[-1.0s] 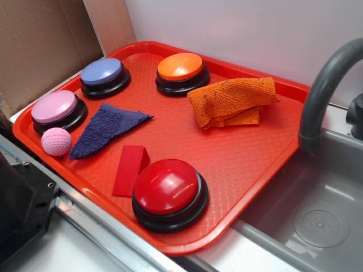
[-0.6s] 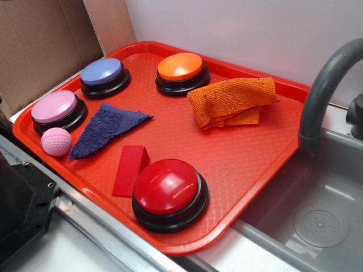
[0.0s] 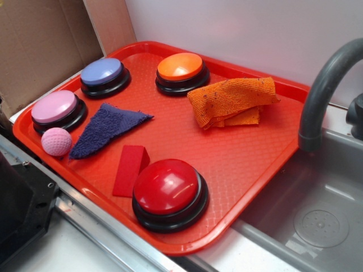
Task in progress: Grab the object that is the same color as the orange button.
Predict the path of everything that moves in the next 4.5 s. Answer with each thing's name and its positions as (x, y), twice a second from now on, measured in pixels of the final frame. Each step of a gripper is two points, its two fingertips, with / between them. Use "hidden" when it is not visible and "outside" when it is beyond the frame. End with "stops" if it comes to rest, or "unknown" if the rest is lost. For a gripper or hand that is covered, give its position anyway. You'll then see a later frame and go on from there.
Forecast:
robot's right gripper: outside outside outside outside (232, 11)/(239, 35) (214, 52)/(216, 75) (209, 71)/(210, 94) (213, 78)/(214, 103) (218, 81)/(217, 106) (212, 97)/(212, 119)

